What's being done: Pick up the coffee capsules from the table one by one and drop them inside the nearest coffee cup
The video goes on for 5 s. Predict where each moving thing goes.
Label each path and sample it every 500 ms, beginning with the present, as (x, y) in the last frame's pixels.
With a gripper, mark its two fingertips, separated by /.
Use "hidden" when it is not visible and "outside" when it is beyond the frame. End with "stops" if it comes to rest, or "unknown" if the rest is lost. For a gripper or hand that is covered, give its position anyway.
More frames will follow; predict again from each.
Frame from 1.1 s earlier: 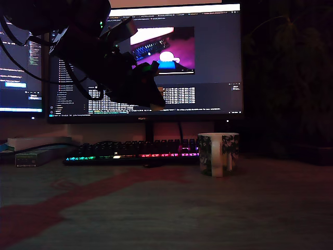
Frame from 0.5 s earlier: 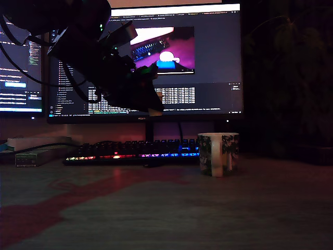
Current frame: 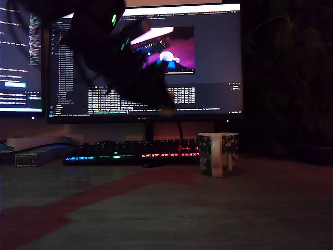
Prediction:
beige coffee capsule: (167, 103) (177, 92) (202, 107) (212, 99) (217, 109) (215, 121) (214, 121) hidden hidden hidden hidden
gripper: (164, 110)/(172, 109) (175, 98)/(183, 96) (198, 116)/(206, 114) (209, 112)/(217, 110) (214, 114)/(223, 112) (211, 128)/(220, 126) (211, 129)/(220, 127) (206, 127)/(224, 124) (206, 126)/(226, 123) (214, 122)/(215, 121) (208, 87)/(208, 87)

